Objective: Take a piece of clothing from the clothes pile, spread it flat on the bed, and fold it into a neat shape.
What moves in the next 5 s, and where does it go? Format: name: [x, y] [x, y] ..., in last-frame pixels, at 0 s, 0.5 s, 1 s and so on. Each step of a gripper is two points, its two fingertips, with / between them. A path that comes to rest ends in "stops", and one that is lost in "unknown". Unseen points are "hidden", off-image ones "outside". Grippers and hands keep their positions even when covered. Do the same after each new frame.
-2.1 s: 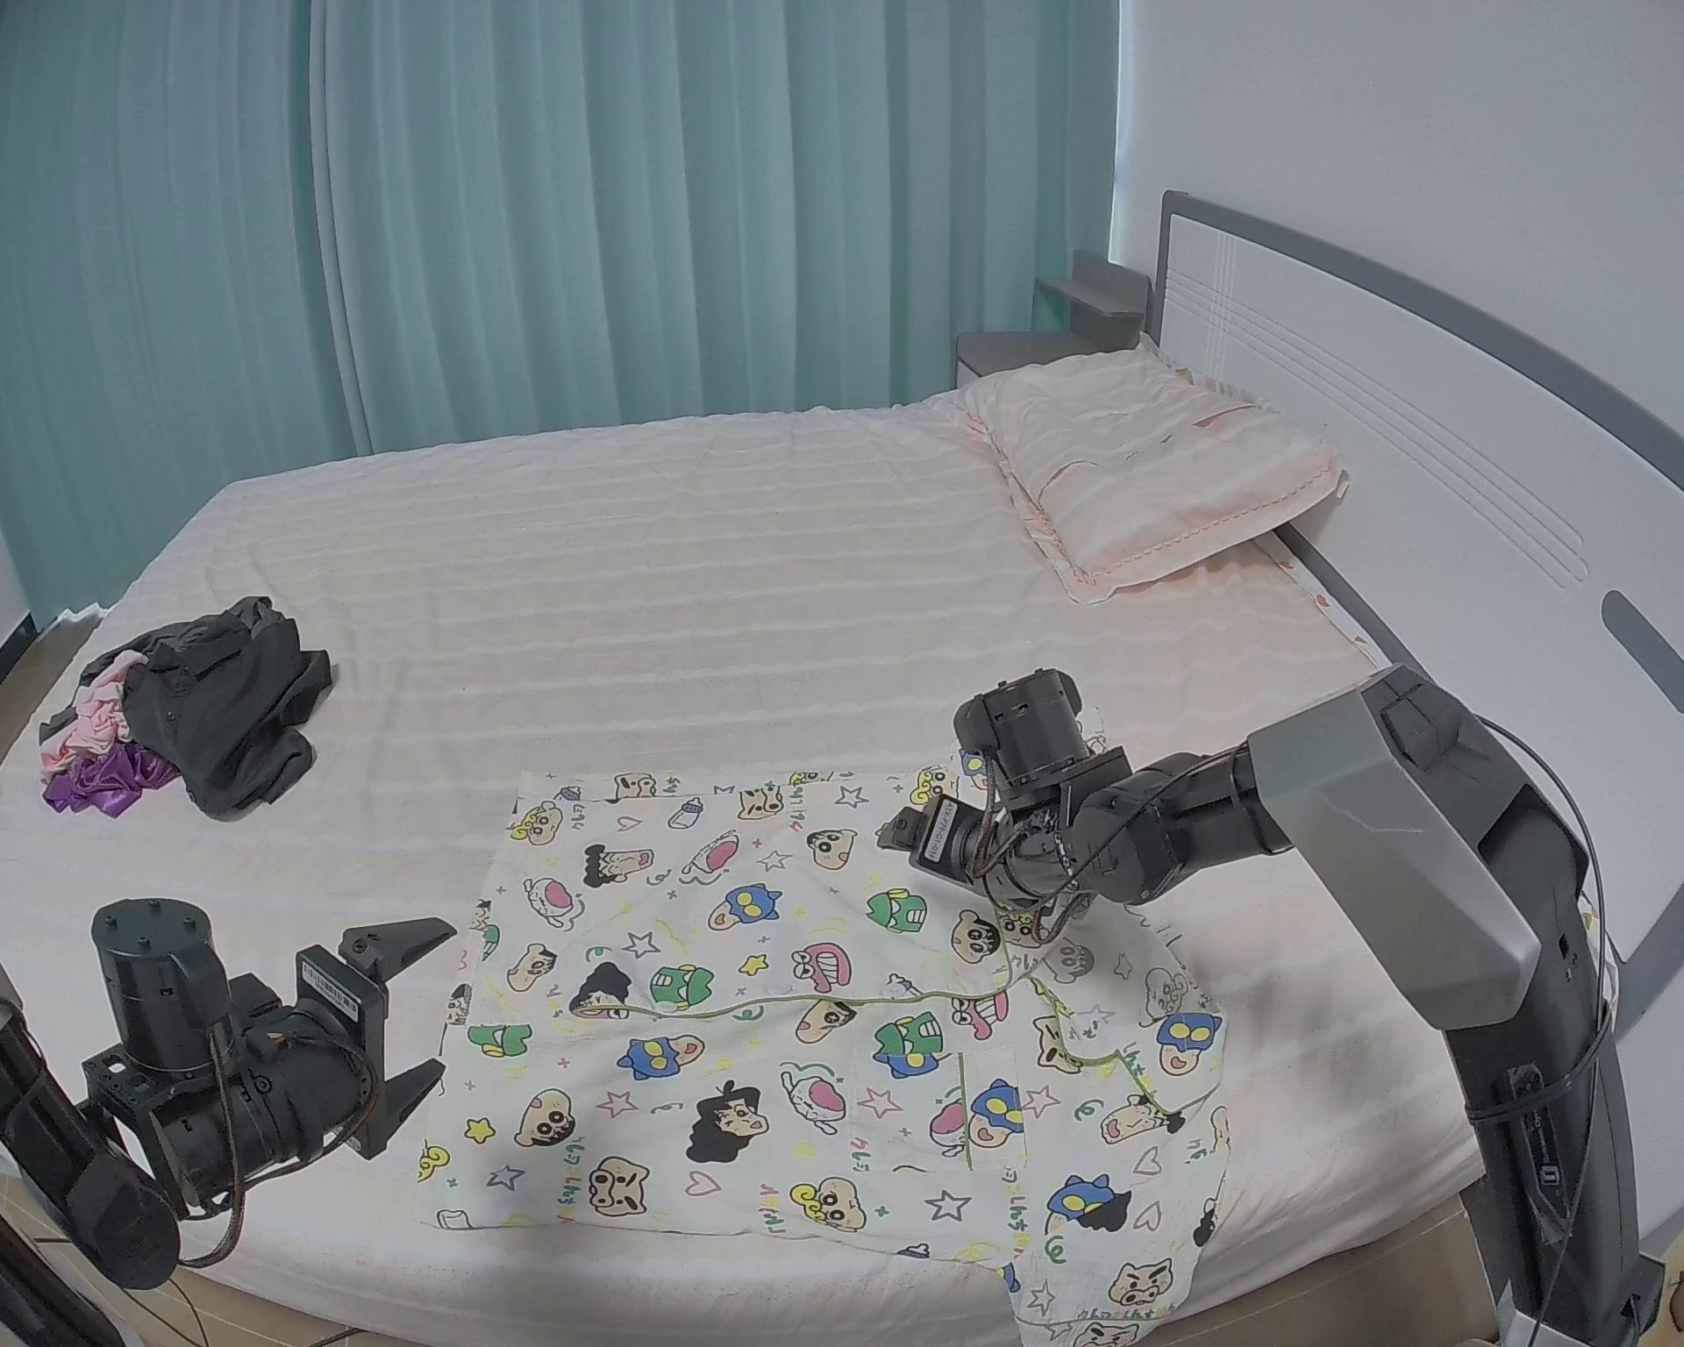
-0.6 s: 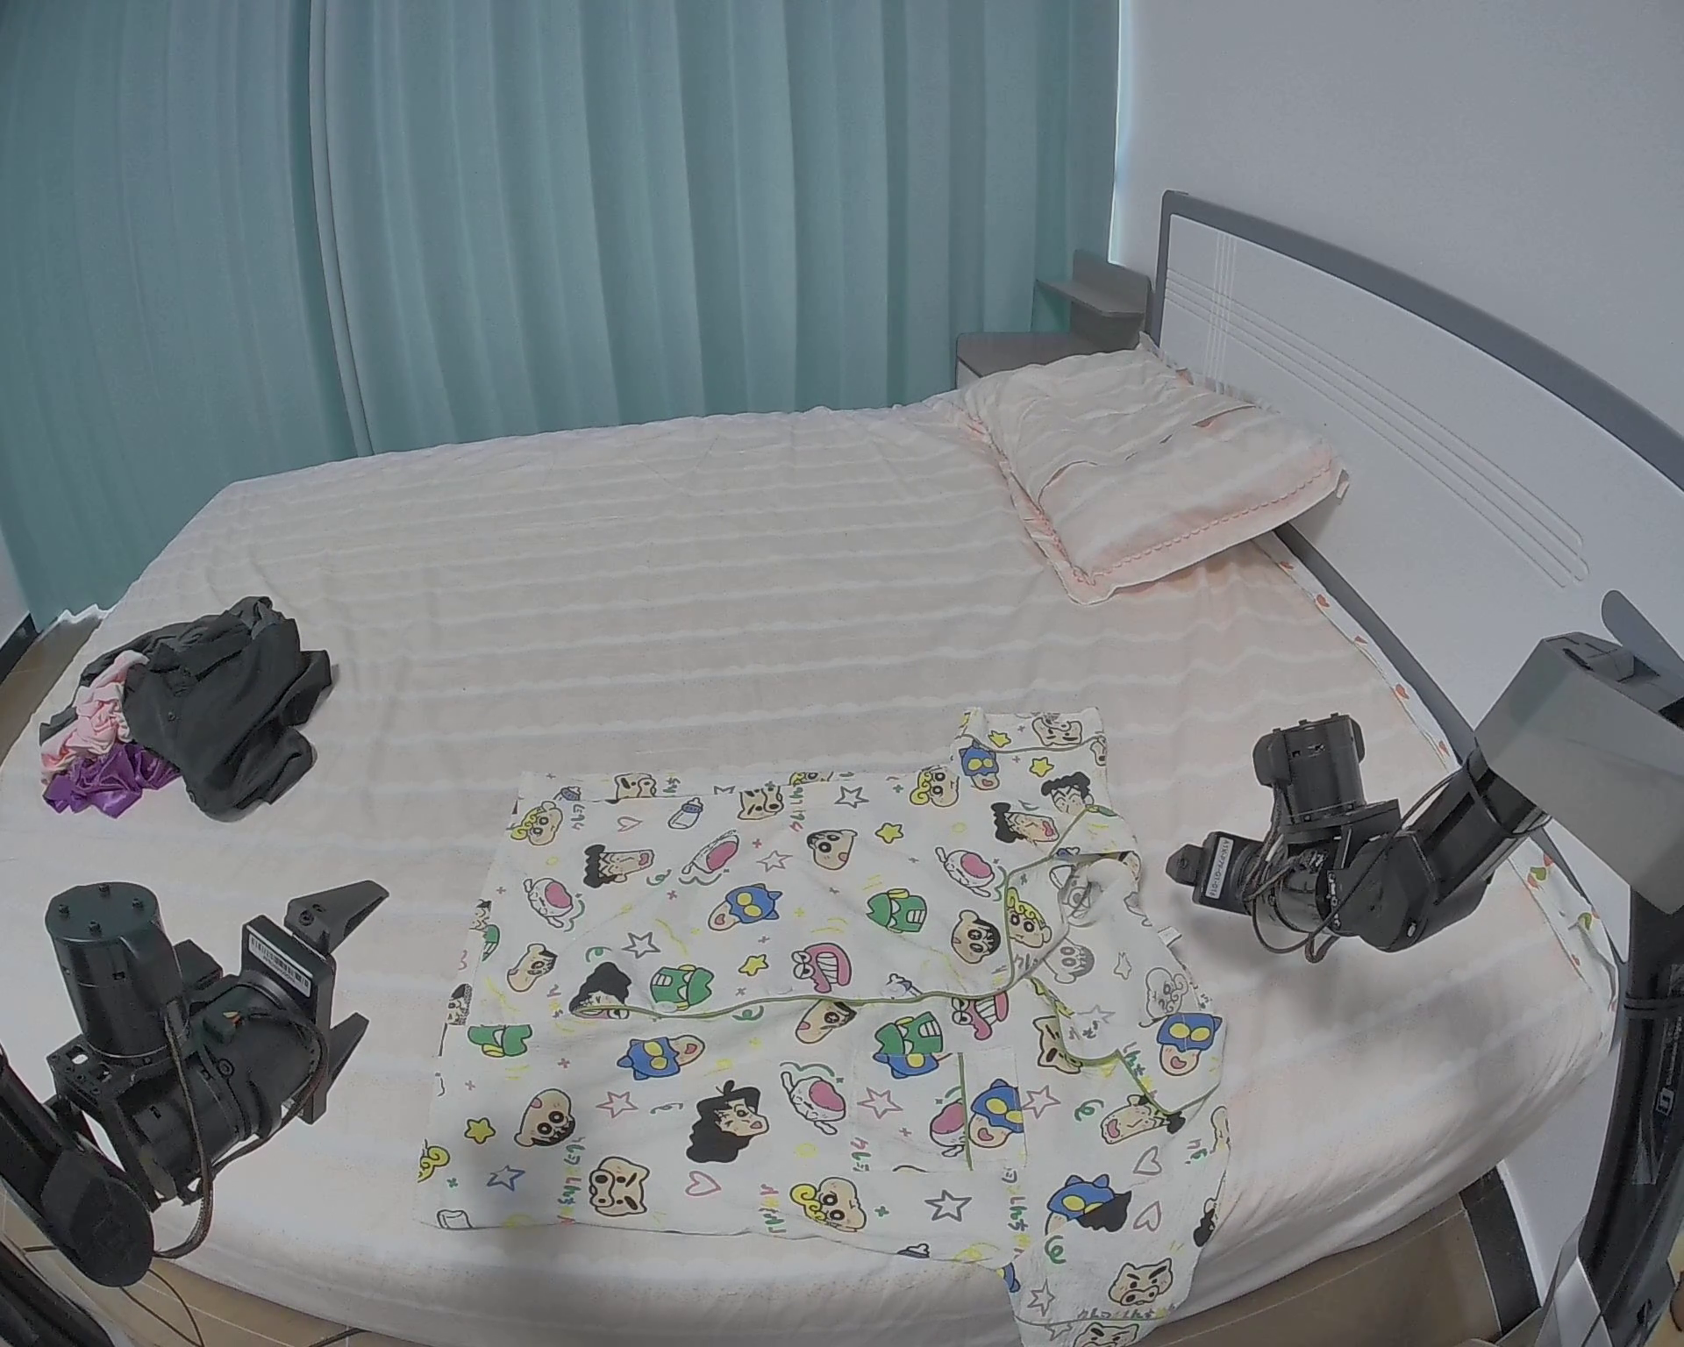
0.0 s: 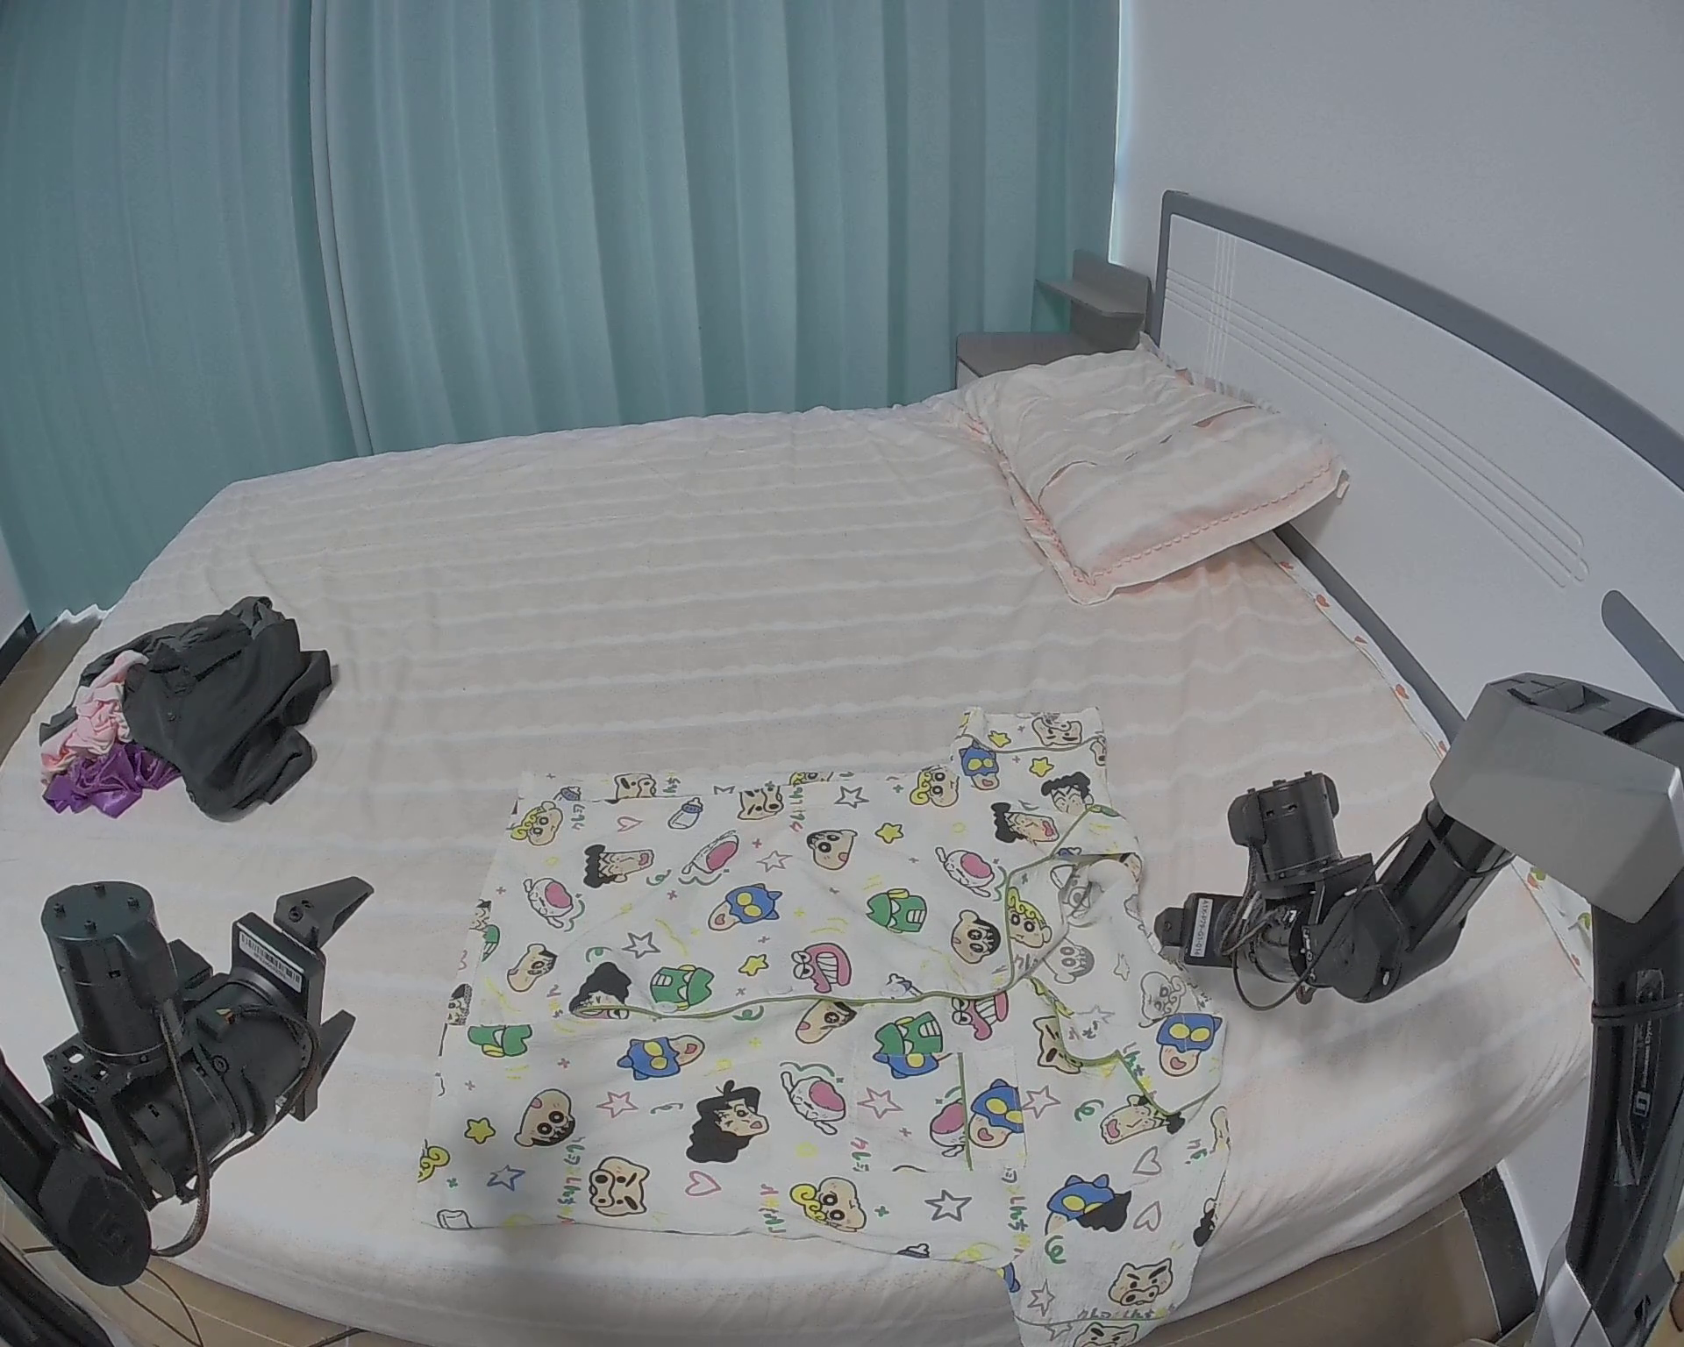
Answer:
robot's right gripper: [1170, 921]/[1273, 931] [1111, 967]/[1221, 963] [1084, 980]/[1196, 973] [1138, 967]/[1143, 967] [1093, 977]/[1185, 976] [1067, 999]/[1177, 995] [1107, 1010]/[1114, 1010] [1168, 947]/[1175, 948] [1119, 928]/[1221, 944] [1187, 895]/[1278, 926] [1164, 952]/[1262, 962]

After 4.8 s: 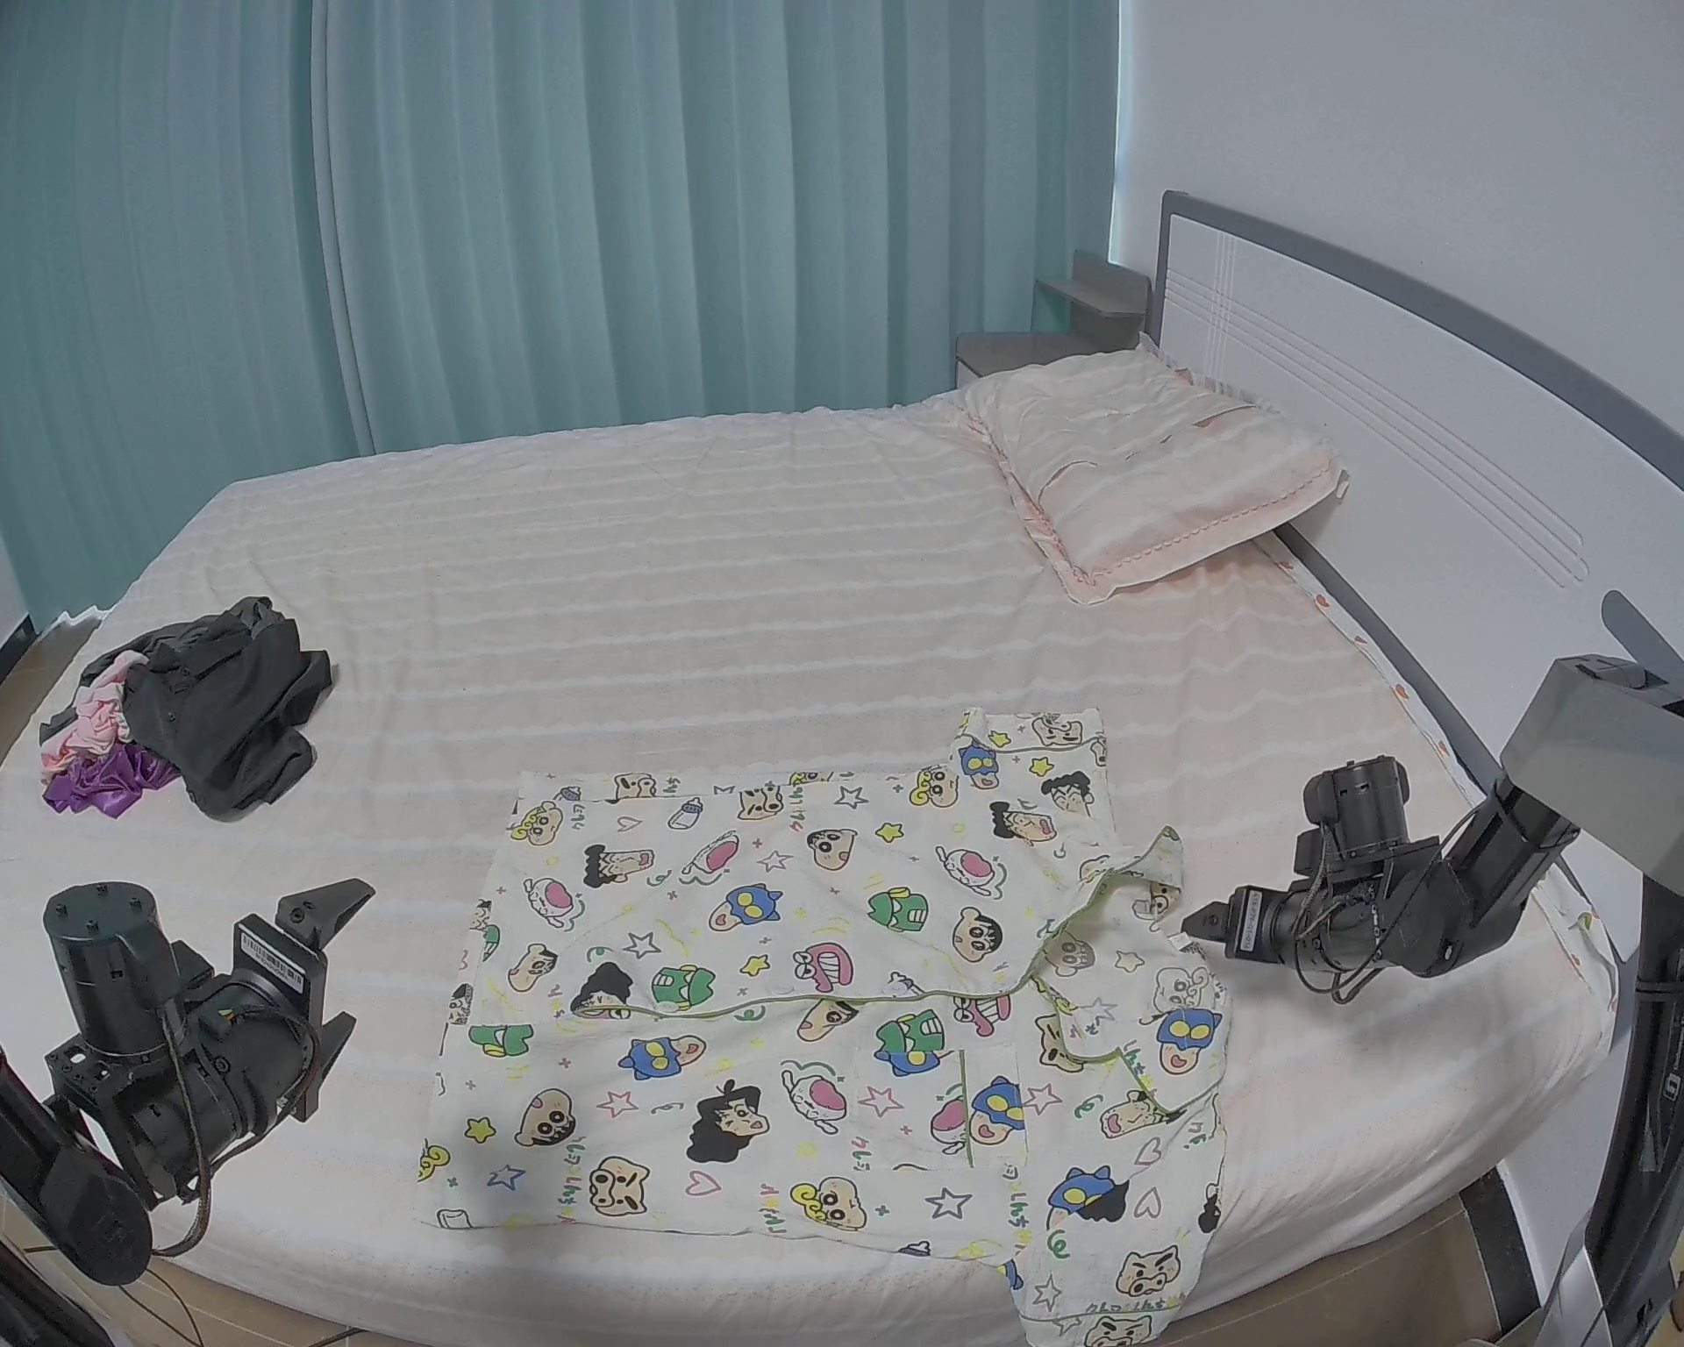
white cartoon-print pajama shirt: [850, 1016] [850, 1016] [850, 1016] [850, 1016] [852, 1014] [859, 1007] [864, 1002] [866, 1002] [866, 1002] [866, 996] [866, 979]
robot's right gripper: [1189, 926]/[1284, 943] [1129, 975]/[1230, 979] [1111, 991]/[1213, 993] [1150, 1000]/[1154, 1000] [1196, 941]/[1201, 942] [1235, 907]/[1239, 908] [1264, 898]/[1268, 899] [1214, 885]/[1311, 905] [1184, 897]/[1284, 909] [1159, 923]/[1262, 924] [1248, 854]/[1346, 872]

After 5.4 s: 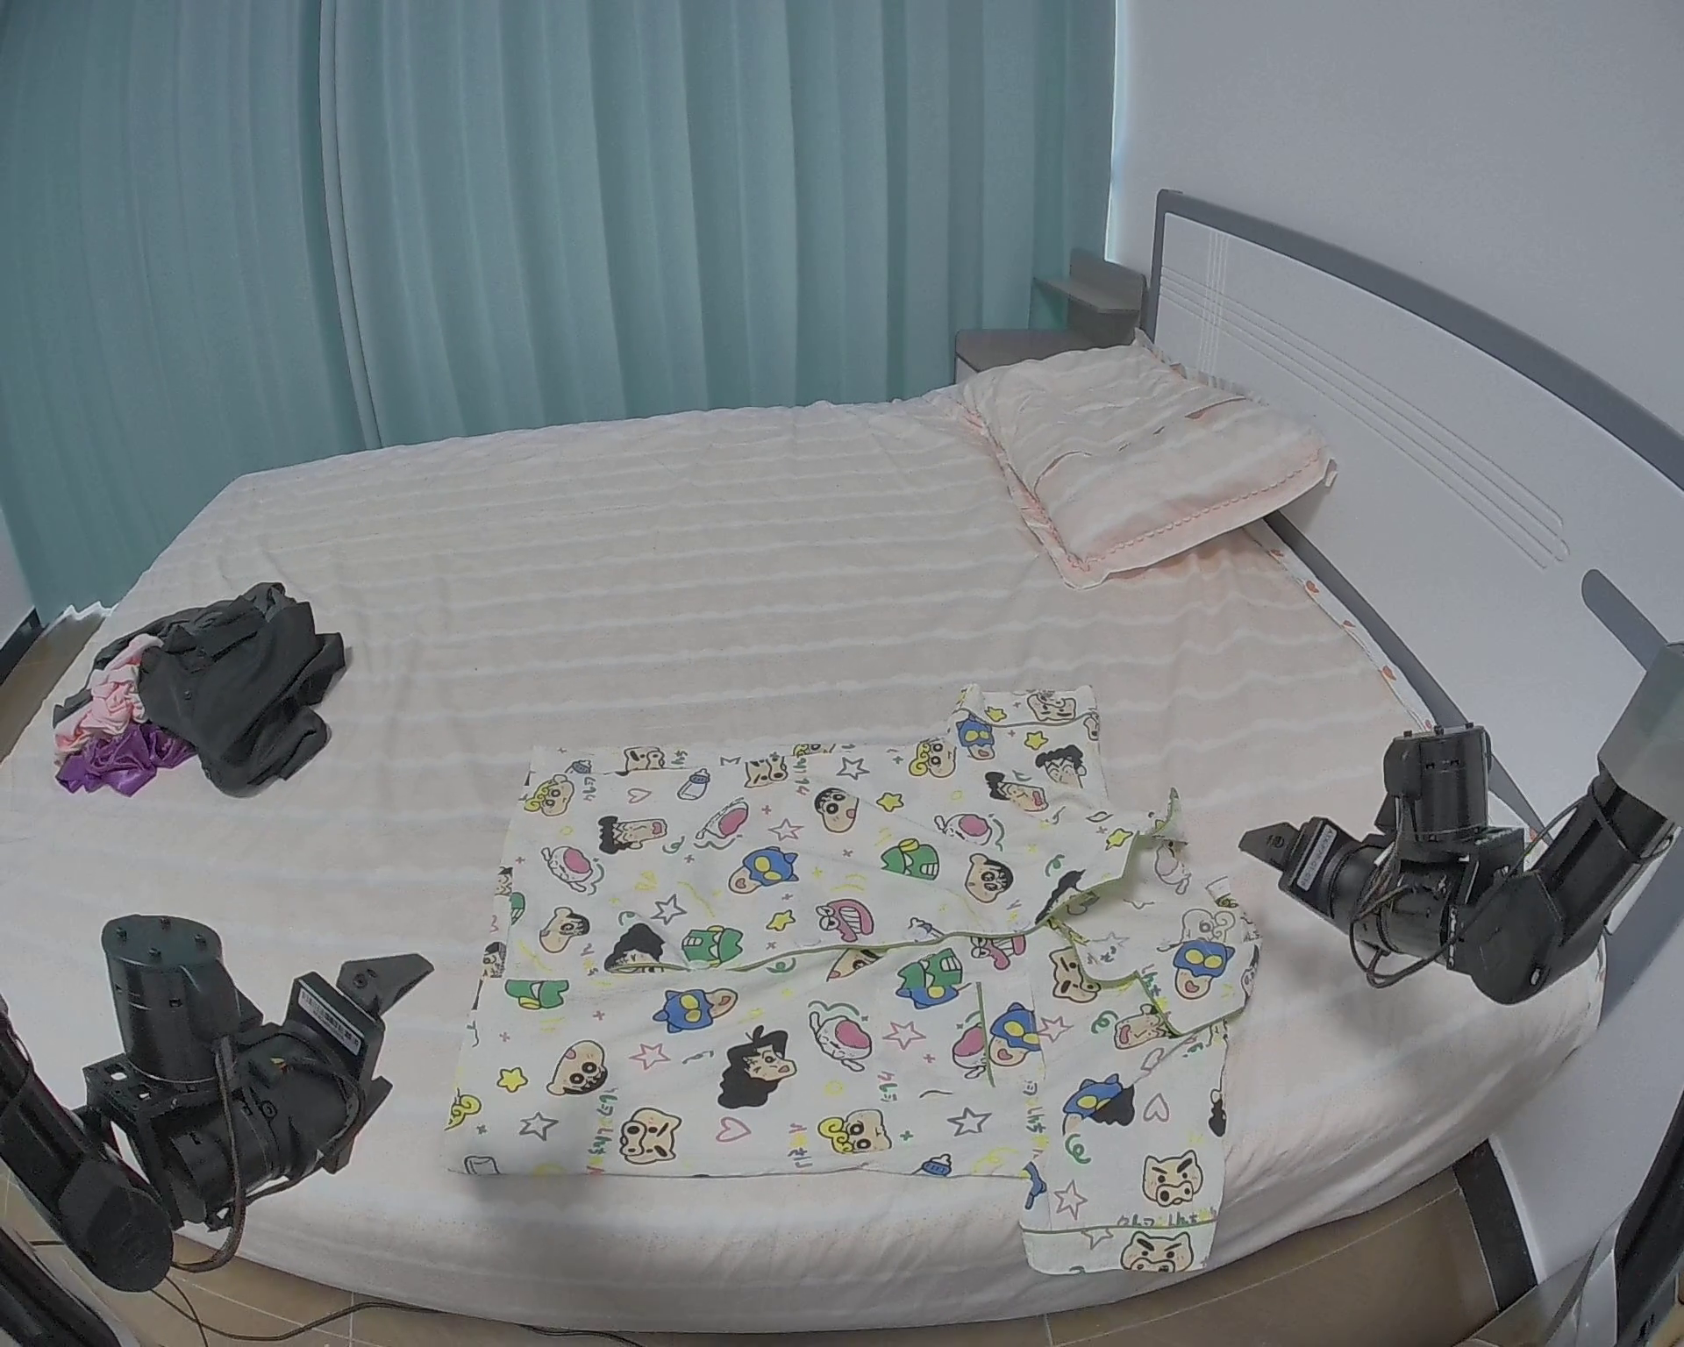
white cartoon-print pajama shirt: [866, 966] [866, 950] [866, 950] [866, 950] [866, 950] [869, 945] [874, 938] [874, 931] [873, 925] [870, 909] [868, 902]
robot's left gripper: [386, 1080]/[424, 968] [423, 1178]/[495, 1092] [413, 1163]/[502, 1099] [411, 1128]/[498, 1071] [453, 1125]/[546, 1075] [500, 1104]/[504, 1102] [454, 1026]/[458, 1023] [429, 1002]/[432, 998] [429, 1003]/[433, 1000] stops
robot's right gripper: [1248, 842]/[1332, 900] [1203, 945]/[1283, 996] [1184, 972]/[1270, 1013] [1160, 983]/[1250, 1019] [1159, 983]/[1250, 1019] [1161, 1000]/[1254, 1032] [1180, 1007]/[1275, 1028] [1125, 1045]/[1224, 1055] [1160, 992]/[1164, 992] [1159, 955]/[1200, 960] [1206, 1001]/[1302, 1013]

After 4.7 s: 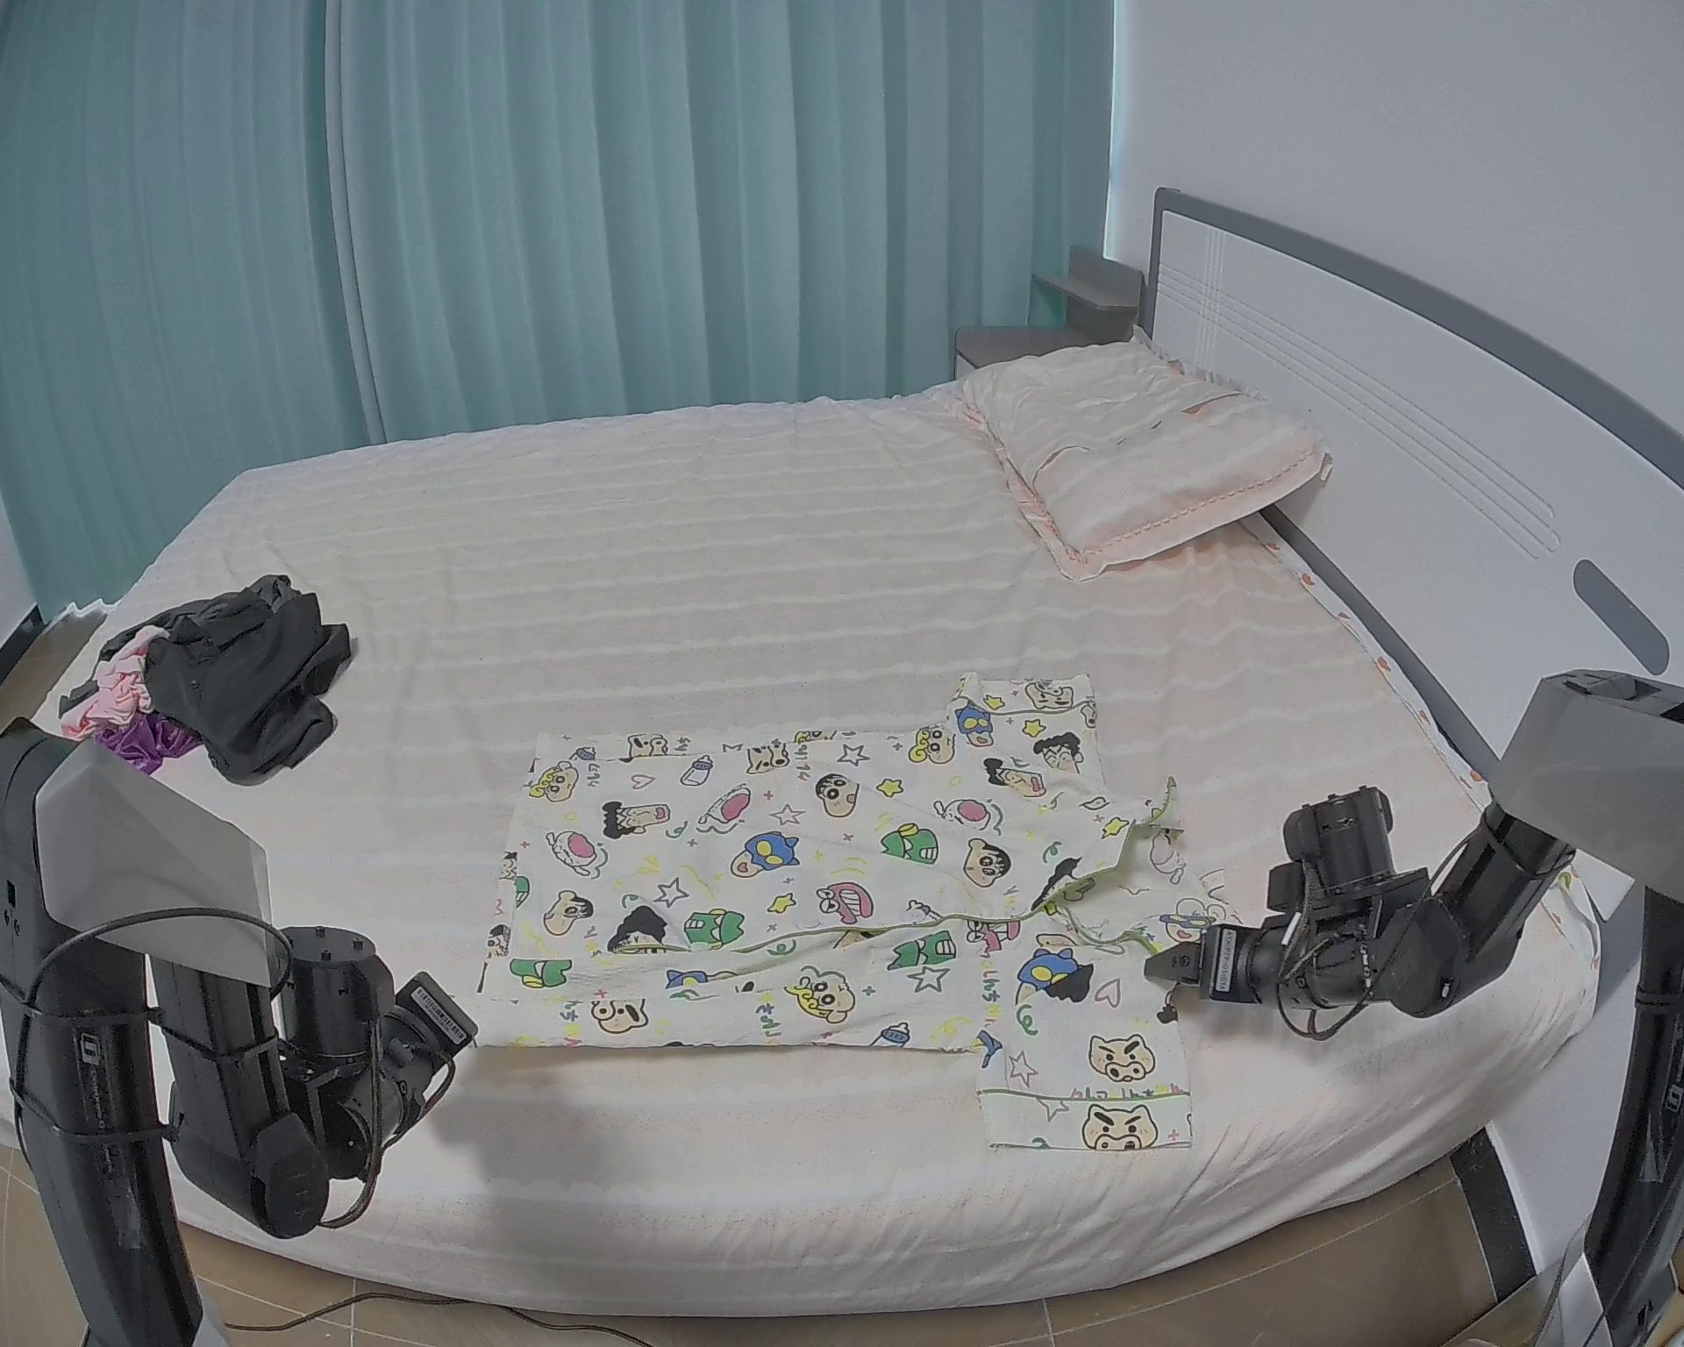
white cartoon-print pajama shirt: [868, 902] [868, 902] [868, 902] [868, 902] [868, 902] [873, 913] [869, 935] [868, 946] stops
robot's left gripper: [435, 1008]/[438, 1005] [440, 1011]/[444, 1008] [440, 1013]/[444, 1010] [444, 1014]/[447, 1010] [443, 1014]/[447, 1011] [443, 1023]/[447, 1020] [460, 1066]/[464, 1064] [459, 1124]/[464, 1122] [442, 1133]/[447, 1132] [437, 1108]/[442, 1107] [447, 1086]/[451, 1084]
robot's right gripper: [1155, 965]/[1251, 978] [1202, 1018]/[1299, 1027] [1124, 1084]/[1228, 1085] [1087, 1114]/[1192, 1101] [1127, 1094]/[1135, 1093] [1161, 1091]/[1165, 1091] [1238, 1137]/[1243, 1137] [1271, 1147]/[1275, 1147] [1291, 1195]/[1295, 1194] [1229, 1104]/[1297, 1097] [1163, 1068]/[1264, 1051]

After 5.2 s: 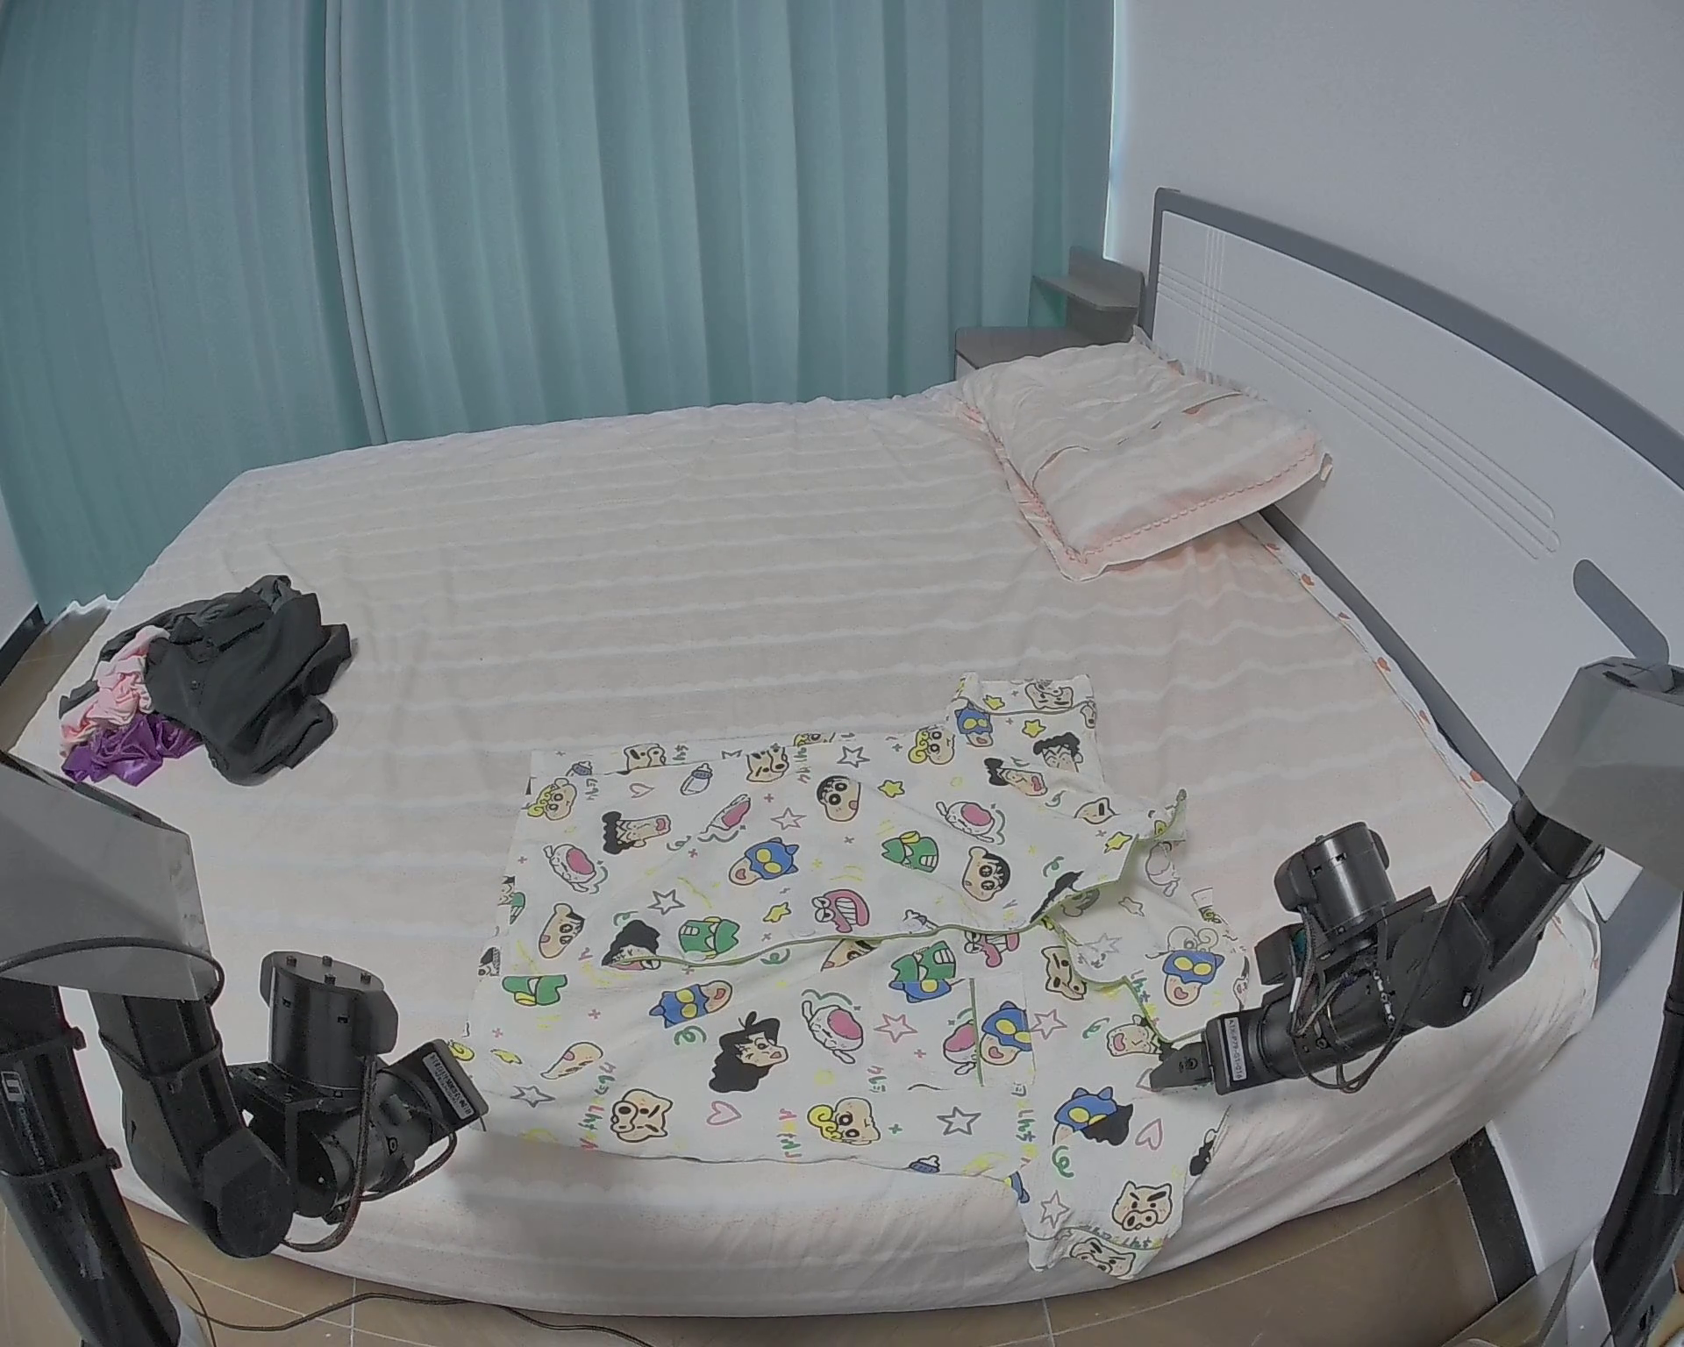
robot's left gripper: [450, 1086]/[454, 1084] [452, 1088]/[456, 1085] [450, 1085]/[454, 1082] [453, 1076]/[457, 1074] [458, 1090]/[462, 1088] [459, 1091]/[464, 1089] [460, 1090]/[464, 1088] [461, 1092]/[465, 1089] [465, 1095]/[469, 1092] [460, 1085]/[464, 1083] [451, 1121]/[456, 1120]
robot's right gripper: [1157, 1078]/[1260, 1058] [1178, 1070]/[1205, 1063] [1193, 975]/[1197, 975] [1174, 924]/[1205, 926] [1188, 970]/[1282, 978] [1154, 1092]/[1256, 1081] [1110, 1131]/[1217, 1114] [1143, 1129]/[1184, 1122] [1170, 1121]/[1176, 1120] [1240, 1146]/[1246, 1145] [1289, 1191]/[1294, 1190]

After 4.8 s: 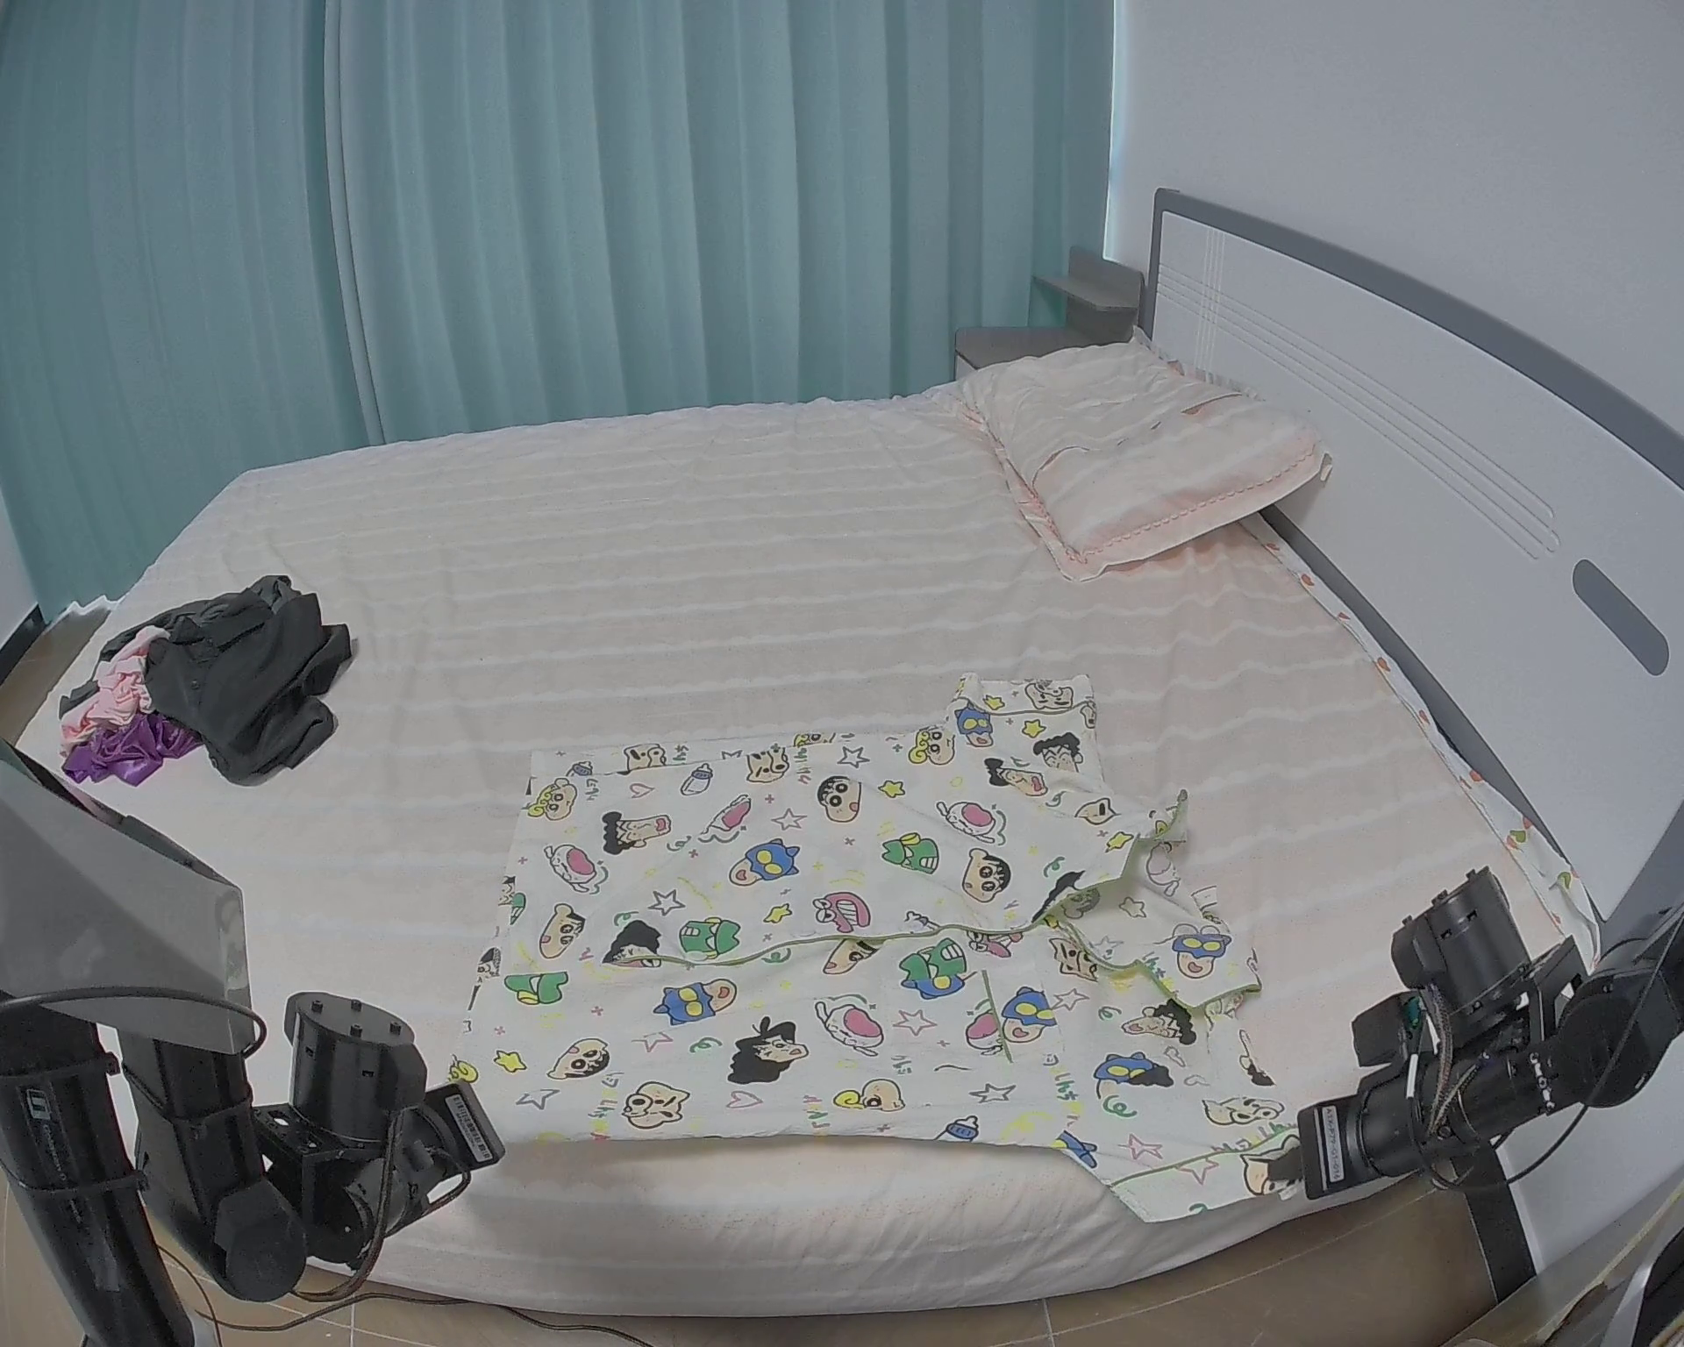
white cartoon-print pajama shirt: [871, 945] [871, 986] [869, 1001] [870, 973] [869, 955] [867, 942] stops
robot's left gripper: [451, 1106]/[456, 1104] [447, 1156]/[453, 1155] [423, 1177]/[429, 1177] [425, 1092]/[430, 1090] [457, 1027]/[462, 1024] [472, 996]/[476, 993] [483, 986]/[488, 983] [455, 1017]/[535, 934] [439, 1041]/[494, 922] stops
robot's right gripper: [1273, 1169]/[1278, 1168] [1299, 1221]/[1304, 1219] [1291, 1238]/[1297, 1235] [1284, 1103]/[1289, 1102] [1242, 995]/[1247, 995] [1215, 937]/[1220, 939] [1204, 906]/[1209, 908] [1154, 865]/[1237, 938] [1123, 875]/[1201, 961] [1106, 882]/[1185, 953] [1166, 914]/[1170, 918]

